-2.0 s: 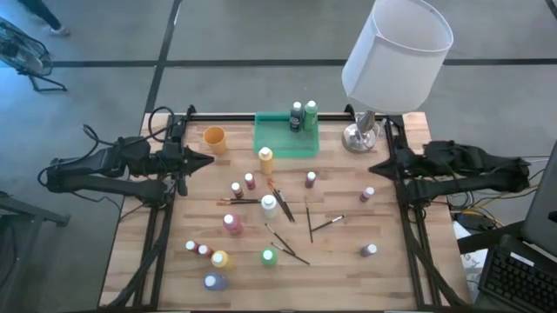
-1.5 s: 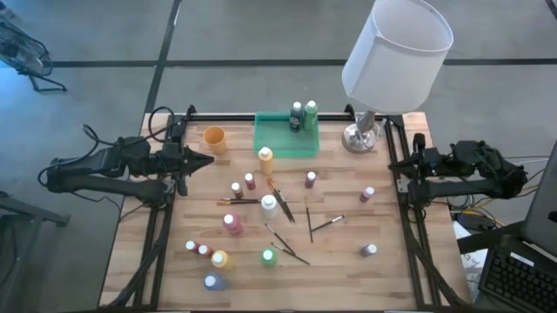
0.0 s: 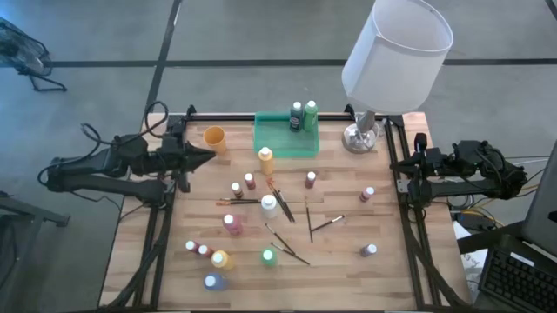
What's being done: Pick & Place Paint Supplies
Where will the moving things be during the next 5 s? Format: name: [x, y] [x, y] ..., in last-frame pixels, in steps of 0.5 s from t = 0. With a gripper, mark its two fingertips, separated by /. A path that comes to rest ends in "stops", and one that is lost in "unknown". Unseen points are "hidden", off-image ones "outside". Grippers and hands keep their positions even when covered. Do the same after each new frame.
tan paint bottle with white cap: [266, 161] [266, 161] [266, 161] [266, 161] [266, 161] [266, 161] [266, 161] [266, 161] [270, 163] [278, 149] [278, 133]
robot's left gripper: [227, 156]/[227, 158] [242, 159]/[244, 166] [253, 154]/[256, 165] [255, 145]/[261, 157] [258, 149]/[264, 161] [261, 145]/[267, 157] [264, 145]/[270, 156] [266, 147]/[269, 153] [269, 147]/[272, 153] [277, 133]/[280, 139] [272, 107]/[277, 113]

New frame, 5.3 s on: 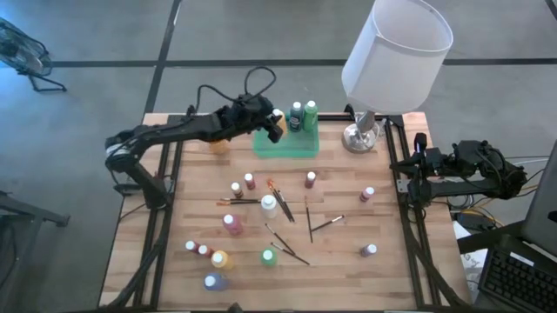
robot's left gripper: [275, 110]/[280, 115] [280, 107]/[284, 111] [279, 103]/[284, 108] [279, 102]/[284, 107] [279, 101]/[285, 107] [271, 99]/[277, 106] [276, 116]/[281, 125] [281, 164]/[283, 175] [264, 189]/[266, 199] [259, 191]/[261, 201] [261, 191]/[264, 208]

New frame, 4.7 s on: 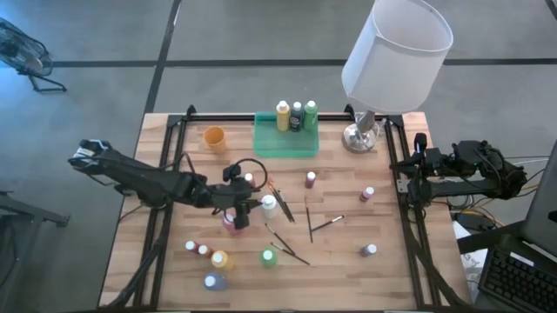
white paint bottle: [270, 206] [270, 206] [270, 206] [271, 205] [271, 205] [271, 205] [274, 189] [274, 159] [270, 136] [269, 126] [269, 122]
robot's left gripper: [260, 189]/[263, 202] [263, 192]/[266, 208] [268, 187]/[272, 203] [269, 188]/[273, 203] [270, 192]/[272, 201] [270, 193]/[272, 201] [275, 181]/[277, 189] [270, 134]/[275, 141] [265, 114]/[270, 119] [262, 111]/[267, 115] [263, 108]/[268, 112]

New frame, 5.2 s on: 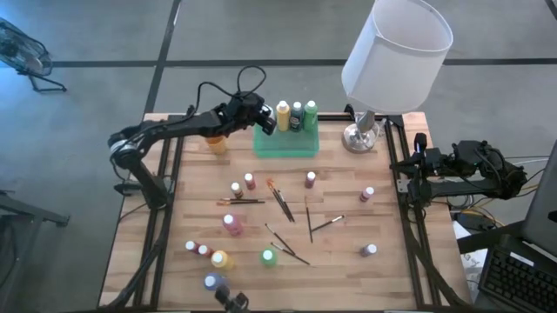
robot's left gripper: [263, 105]/[268, 109] [265, 102]/[271, 106] [268, 102]/[274, 107] [264, 96]/[272, 103] [261, 102]/[269, 111] [242, 119]/[249, 129] [234, 148]/[237, 159] [244, 169]/[244, 183] [261, 201]/[258, 215] [252, 151]/[256, 167] [230, 117]/[241, 130]

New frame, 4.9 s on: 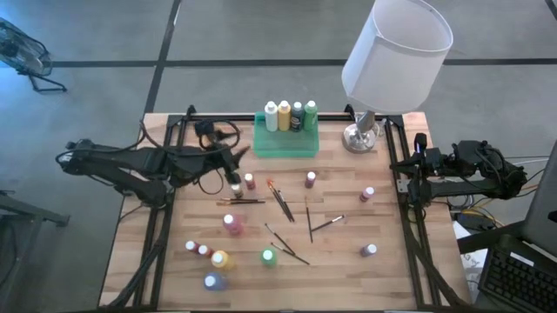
robot's left gripper: [237, 125]/[245, 138] [225, 110]/[237, 122] [225, 109]/[237, 120] [227, 111]/[239, 122] [225, 104]/[238, 114] [225, 103]/[238, 113] [237, 122]/[248, 133] [243, 129]/[252, 142] [248, 150]/[254, 163] [252, 150]/[254, 165] [252, 158]/[254, 172]

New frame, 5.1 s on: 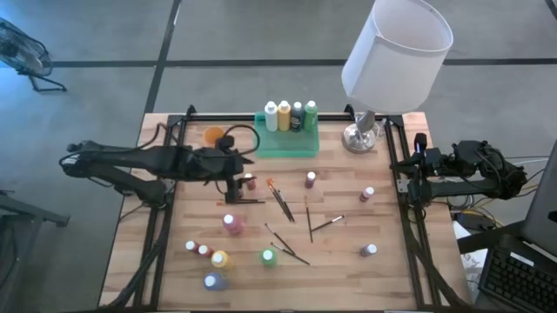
robot's left gripper: [254, 164]/[256, 178] [258, 191]/[255, 206] [261, 211]/[258, 223] [266, 211]/[263, 227] [269, 231]/[266, 248] [265, 242]/[262, 259] [269, 246]/[266, 263] [274, 249]/[270, 266] [274, 249]/[271, 264] [273, 251]/[272, 261] [273, 250]/[272, 259]

